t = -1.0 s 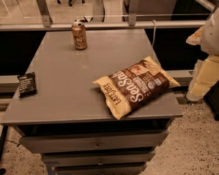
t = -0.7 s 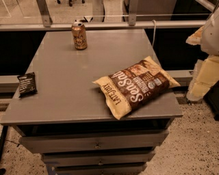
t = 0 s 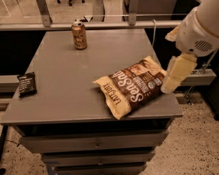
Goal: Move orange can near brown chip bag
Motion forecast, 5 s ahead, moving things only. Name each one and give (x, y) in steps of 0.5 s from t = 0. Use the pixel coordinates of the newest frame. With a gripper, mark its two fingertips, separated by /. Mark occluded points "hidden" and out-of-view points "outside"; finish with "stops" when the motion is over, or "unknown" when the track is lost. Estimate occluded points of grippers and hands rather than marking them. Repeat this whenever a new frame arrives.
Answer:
robot gripper: (164, 91)/(166, 38) (136, 74)/(143, 27) (115, 56)/(128, 14) (110, 55)/(125, 16) (106, 54)/(123, 18) (94, 49)/(114, 19) (87, 45)/(106, 19) (81, 43)/(98, 18) (76, 41)/(92, 18) (73, 37)/(83, 22) (74, 35)/(80, 26)

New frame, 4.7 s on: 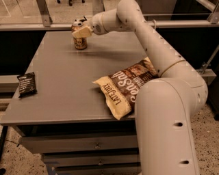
orange can: (79, 36) (80, 37) (85, 37) (92, 36) (101, 41) (107, 47) (113, 52) (118, 55) (121, 56) (121, 59) (121, 59)
robot gripper: (73, 35)/(79, 26) (75, 35)/(80, 26) (80, 35)/(85, 26) (87, 35)/(92, 26) (96, 39)/(101, 30) (102, 45)/(107, 36) (108, 50)/(113, 40) (113, 52)/(118, 43) (116, 53)/(121, 44) (117, 56)/(126, 44) (121, 62)/(137, 42)

